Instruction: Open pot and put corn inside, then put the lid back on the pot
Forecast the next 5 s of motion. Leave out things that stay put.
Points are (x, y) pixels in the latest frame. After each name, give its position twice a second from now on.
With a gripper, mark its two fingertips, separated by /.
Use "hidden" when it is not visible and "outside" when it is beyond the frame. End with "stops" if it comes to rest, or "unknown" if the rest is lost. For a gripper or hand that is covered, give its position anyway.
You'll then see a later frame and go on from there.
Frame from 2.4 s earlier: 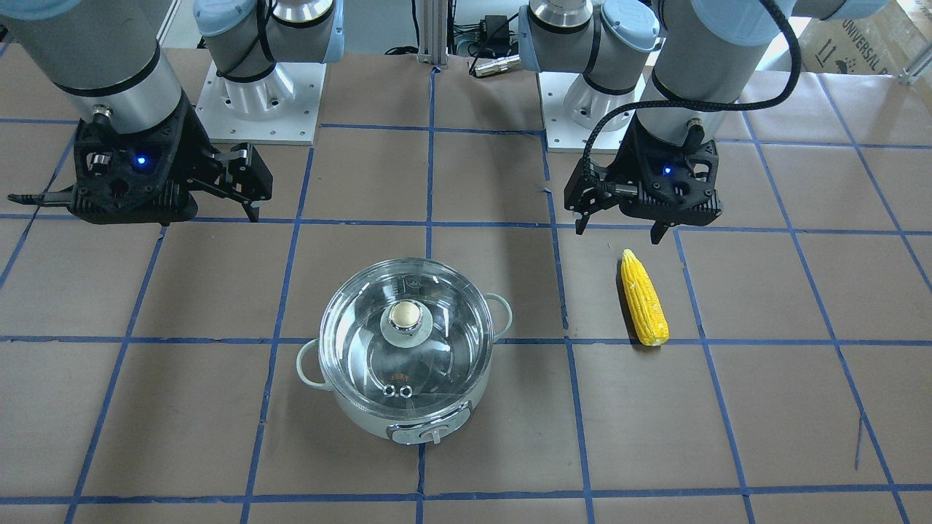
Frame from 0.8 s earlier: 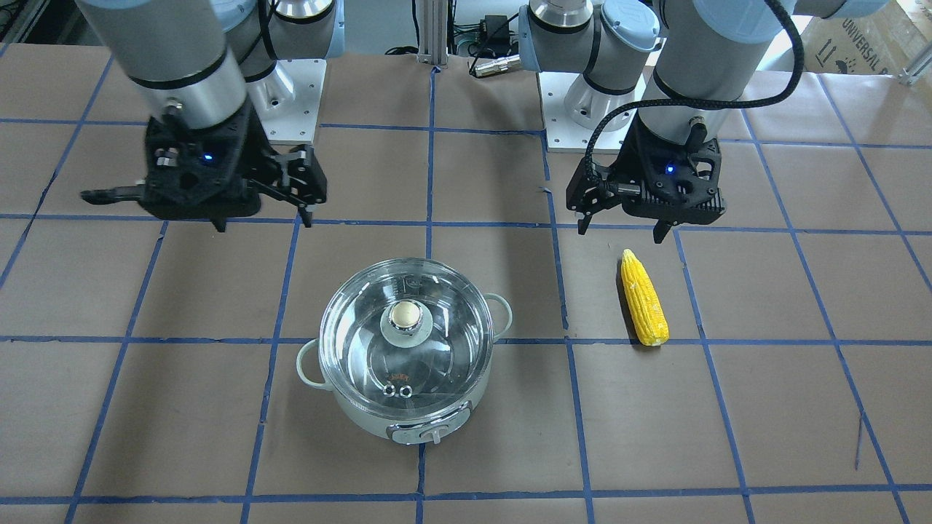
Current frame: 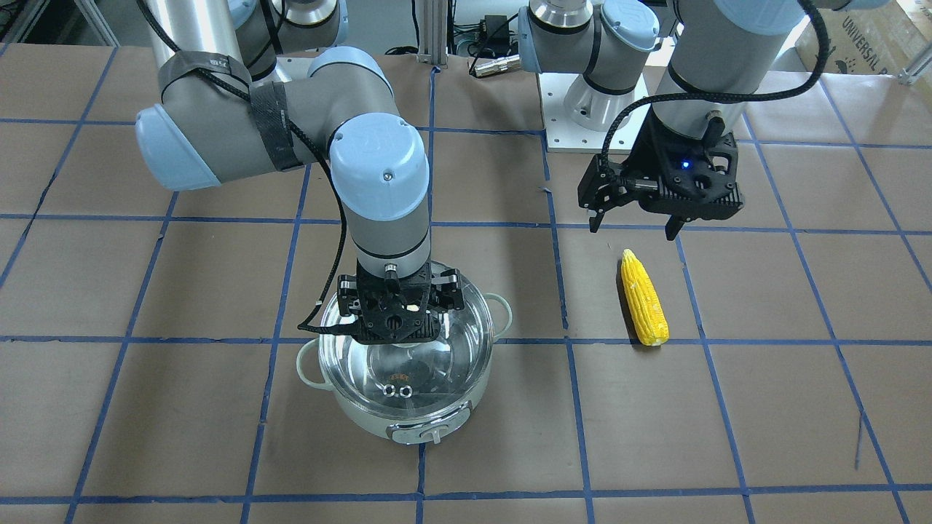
glass pot lid: (406, 336) (405, 335) (403, 334) (351, 314) (249, 275) (148, 236) (143, 238) (147, 242) stops
robot's left gripper: (663, 235)/(594, 228) (679, 233)/(610, 228) (685, 231)/(615, 225) (687, 230)/(617, 224) (689, 230)/(618, 225) (706, 241)/(640, 233) (704, 285)/(646, 280) (702, 300)/(650, 302) (682, 296)/(634, 301) (674, 306)/(628, 312) (669, 318)/(630, 323)
robot's right gripper: (436, 316)/(372, 319) (429, 320)/(376, 322) (418, 319)/(383, 320) (398, 301)/(359, 303) (258, 257)/(213, 258) (153, 211)/(105, 211) (162, 223)/(117, 224) stops

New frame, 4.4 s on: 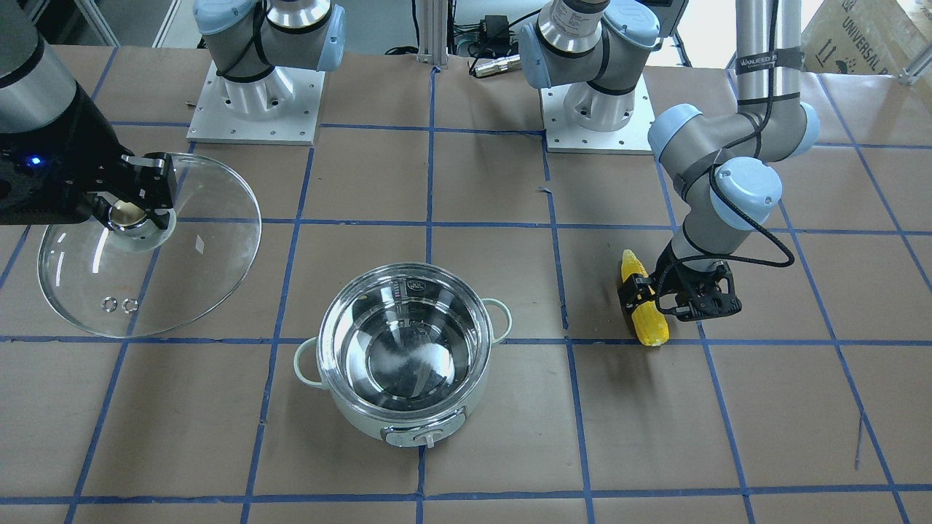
yellow corn cob: (644, 298) (648, 298) (652, 298) (604, 297) (543, 296) (482, 294) (458, 320) (434, 346) (417, 359) (408, 361) (402, 360)
robot's left gripper: (675, 304)/(629, 310) (669, 317)/(630, 323) (666, 322)/(644, 325) (660, 294)/(645, 297) (587, 280)/(569, 283) (504, 316)/(485, 318) (457, 359)/(438, 360) (448, 367)/(430, 370) (442, 372)/(423, 375) (442, 366)/(405, 373) (451, 360)/(390, 371)

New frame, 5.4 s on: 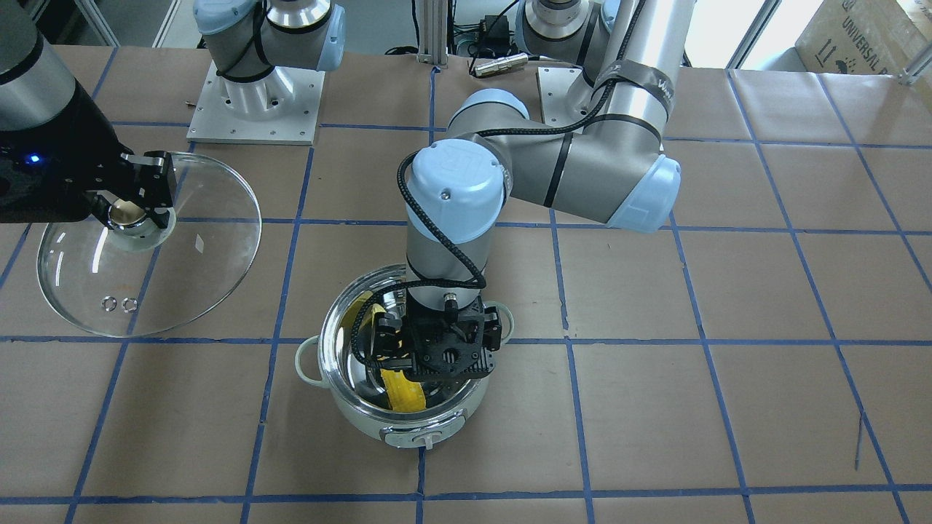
glass pot lid: (150, 245) (179, 250) (280, 277) (360, 306) (401, 331) (403, 334) stops
robot's left gripper: (466, 360)/(401, 365) (547, 363)/(478, 361) (658, 309)/(590, 307) (669, 279)/(604, 278) (665, 253)/(601, 252) (660, 247)/(597, 246) (661, 248)/(598, 247) (670, 234)/(605, 233) (670, 204)/(605, 204) (668, 190)/(603, 191) (671, 164)/(604, 164)
robot's right gripper: (164, 221)/(119, 222) (205, 230)/(160, 232) (313, 259)/(271, 261) (391, 282)/(353, 283) (418, 310)/(382, 310) (421, 317)/(386, 317) (422, 322)/(387, 321) (424, 322)/(389, 322) (423, 322)/(388, 322) (434, 317)/(371, 316) (363, 278)/(291, 283)

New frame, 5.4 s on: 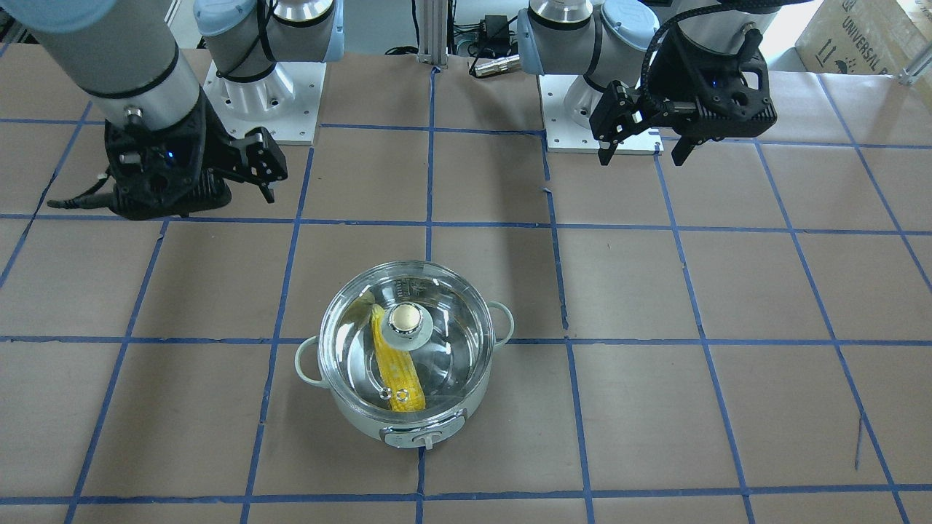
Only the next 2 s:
robot's right gripper: (273, 204)/(195, 216) (262, 168)/(184, 182) stops

